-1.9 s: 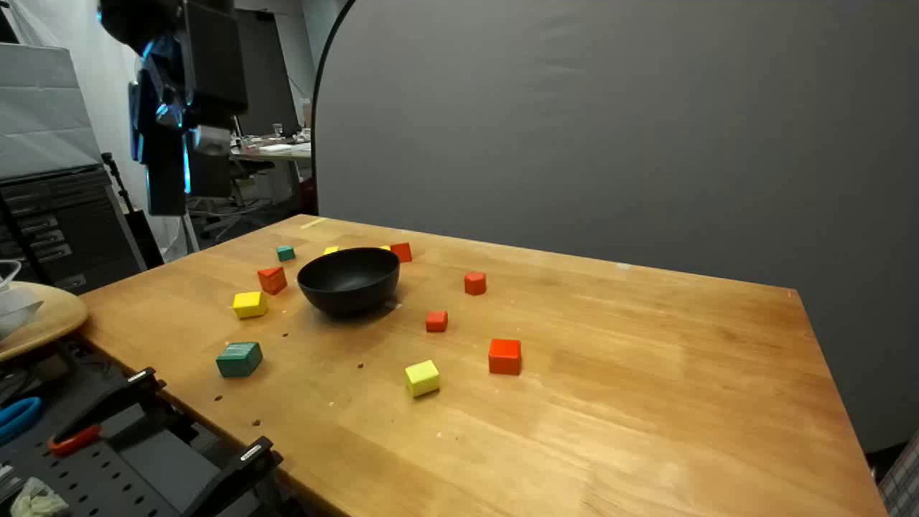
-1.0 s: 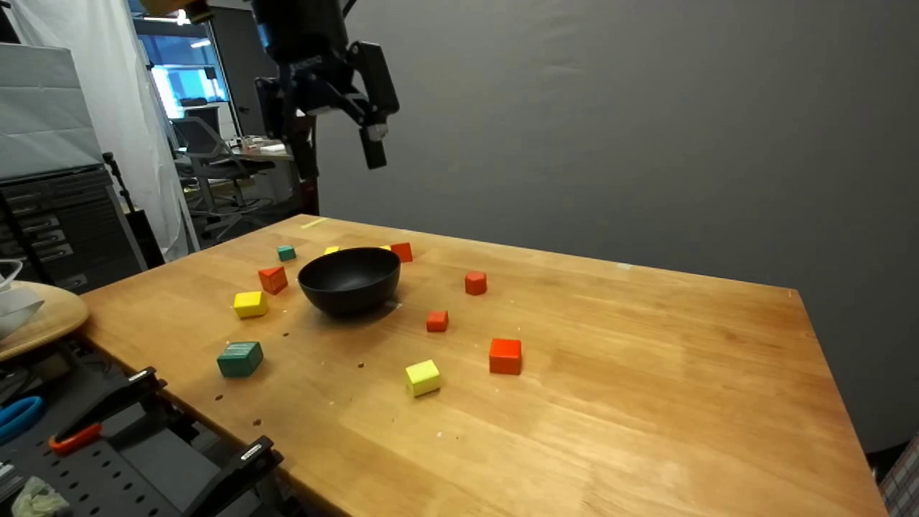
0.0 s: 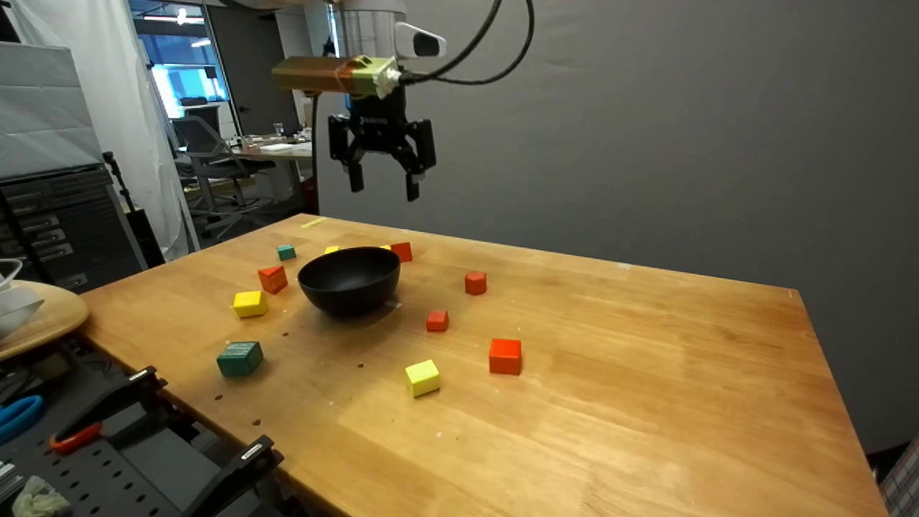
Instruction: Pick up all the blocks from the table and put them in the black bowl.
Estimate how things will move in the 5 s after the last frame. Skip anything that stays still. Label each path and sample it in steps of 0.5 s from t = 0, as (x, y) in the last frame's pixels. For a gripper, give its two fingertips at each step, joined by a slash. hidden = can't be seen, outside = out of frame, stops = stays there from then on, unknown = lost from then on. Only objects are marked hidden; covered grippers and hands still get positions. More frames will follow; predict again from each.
red cylinder block: (475, 283) (475, 283) (475, 283) (471, 282) (472, 284) (472, 284) (472, 284) (476, 283) (470, 257) (367, 225) (344, 262)
gripper: (413, 199)/(361, 192) (467, 235)/(419, 231) (492, 278)/(445, 275) (486, 283)/(457, 281) (479, 258)/(475, 258) (479, 269)/(450, 267) (489, 283)/(447, 278) (485, 293)/(468, 291) (476, 268)/(459, 266) (366, 222)/(348, 218) (330, 244)/(321, 241)

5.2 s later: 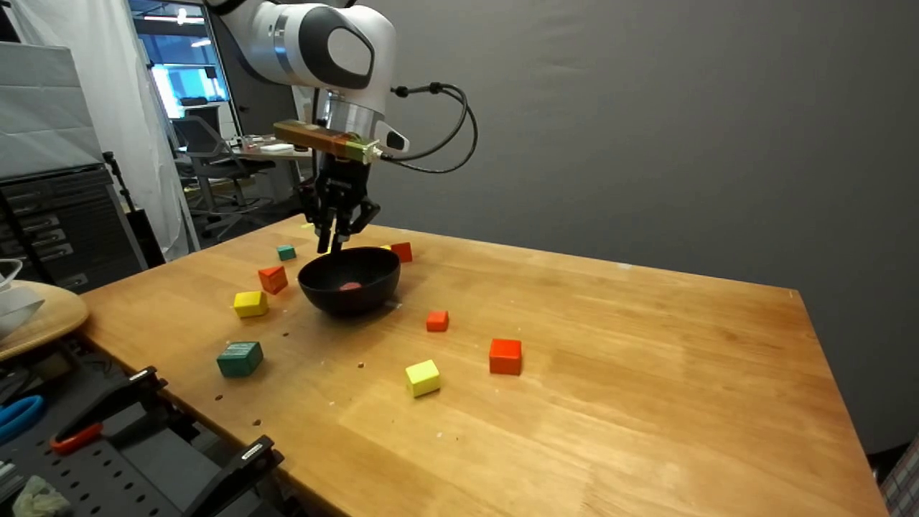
gripper: (335, 257)/(324, 254) (372, 203)/(334, 201) (385, 196)/(338, 196) (427, 202)/(386, 218) (429, 223)/(392, 240) (427, 249)/(396, 258) (433, 244)/(399, 251) (430, 236)/(397, 238) (418, 242)/(385, 242) (423, 253)/(391, 259) (426, 247)/(402, 253)

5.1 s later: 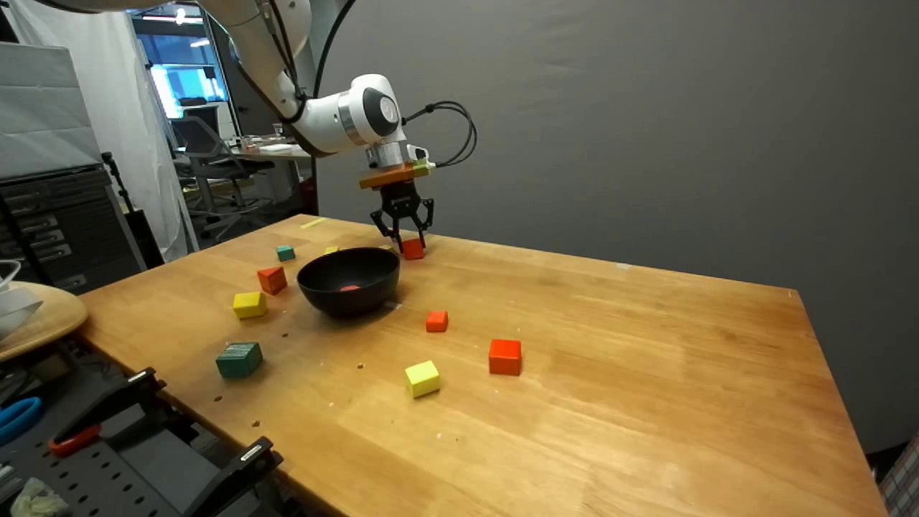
red cube block: (412, 248) (411, 228) (370, 205) (354, 257) (369, 274) stops
gripper: (425, 247)/(405, 252) (426, 226)/(407, 230) (388, 207)/(366, 208) (370, 261)/(349, 257) (376, 230)/(333, 227) (378, 215)/(336, 216) (404, 233)/(368, 232) (415, 251)/(389, 250) (407, 250)/(391, 249) (410, 252)/(390, 250) (396, 252)/(392, 252)

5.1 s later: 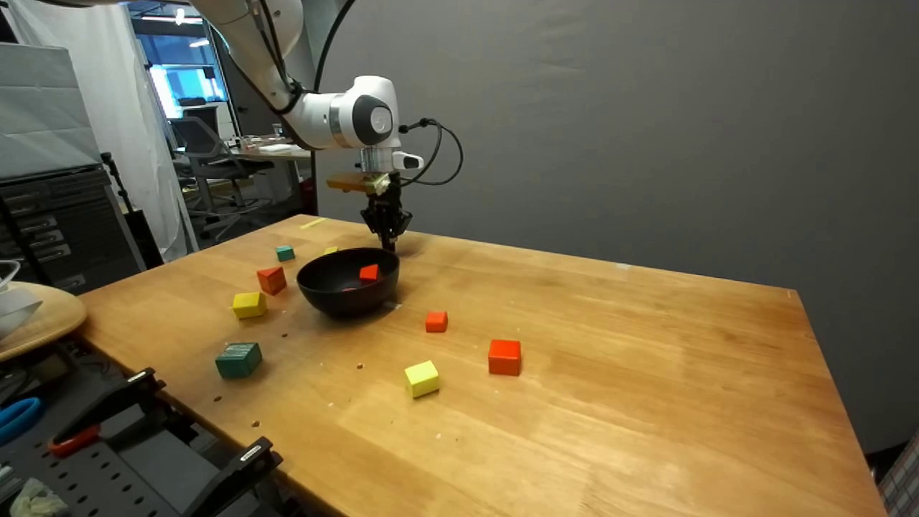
small yellow block: (381, 251) hidden hidden hidden hidden hidden (371, 230) (357, 224) (343, 279) (351, 285) (352, 286)
gripper: (393, 253)/(389, 252) (390, 238)/(376, 236) (391, 260)/(361, 254) (386, 265)/(363, 262) (395, 261)/(370, 259) (387, 258)/(373, 258) (383, 230)/(369, 231) (368, 231)/(352, 229) (363, 247)/(338, 241) (355, 179)/(314, 177) (332, 204)/(288, 211)

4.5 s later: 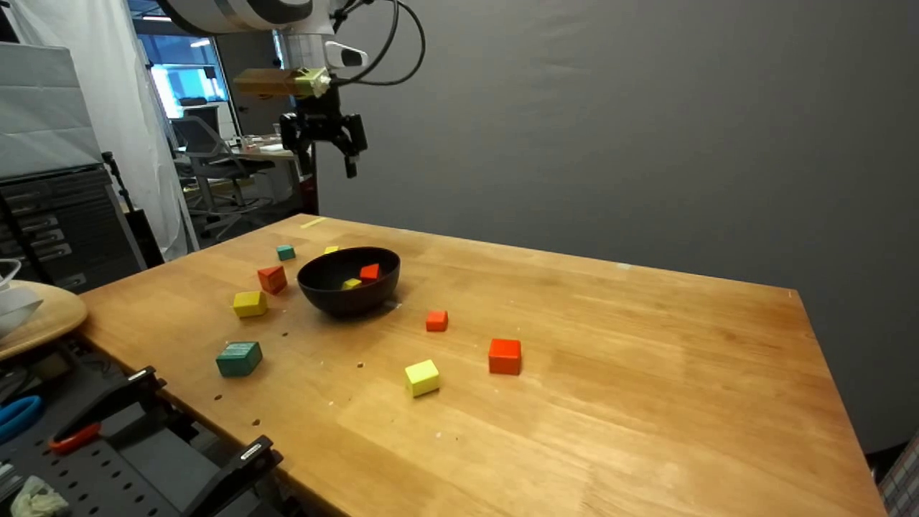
small yellow block: (332, 253) (332, 253) (332, 253) (332, 253) (341, 247) (360, 225) (357, 231) (351, 254) (346, 277) (342, 292) (342, 292)
gripper: (352, 177)/(310, 175) (334, 208)/(290, 215) (354, 235)/(314, 244) (356, 248)/(323, 256) (349, 250)/(335, 252) (374, 220)/(360, 222) (367, 236)/(351, 235) (355, 219)/(320, 216) (319, 169)/(274, 171) (318, 177)/(274, 178) (287, 235)/(244, 234)

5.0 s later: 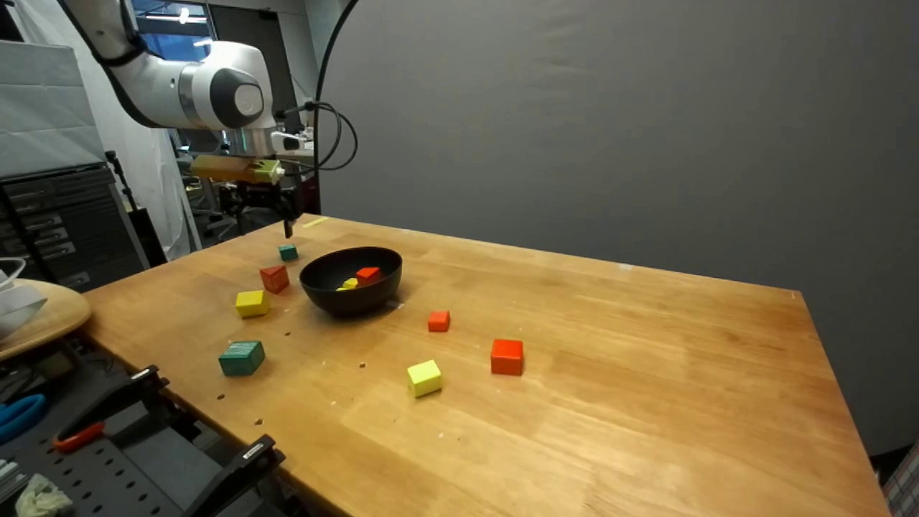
small teal block: (286, 253) (286, 253) (283, 253) (300, 234) (327, 225) (358, 287) (372, 284) stops
red triangular block: (273, 279) (273, 279) (273, 279) (273, 279) (273, 279) (273, 279) (273, 279) (273, 279) (273, 279) (273, 270) (273, 254)
gripper: (287, 235)/(244, 234) (296, 252)/(256, 255) (294, 253)/(276, 255) (311, 235)/(294, 238) (342, 225)/(327, 227) (368, 264)/(351, 262) (334, 237)/(305, 231) (268, 239)/(234, 230) (282, 270)/(249, 263) (280, 280)/(253, 275) (275, 277)/(259, 275)

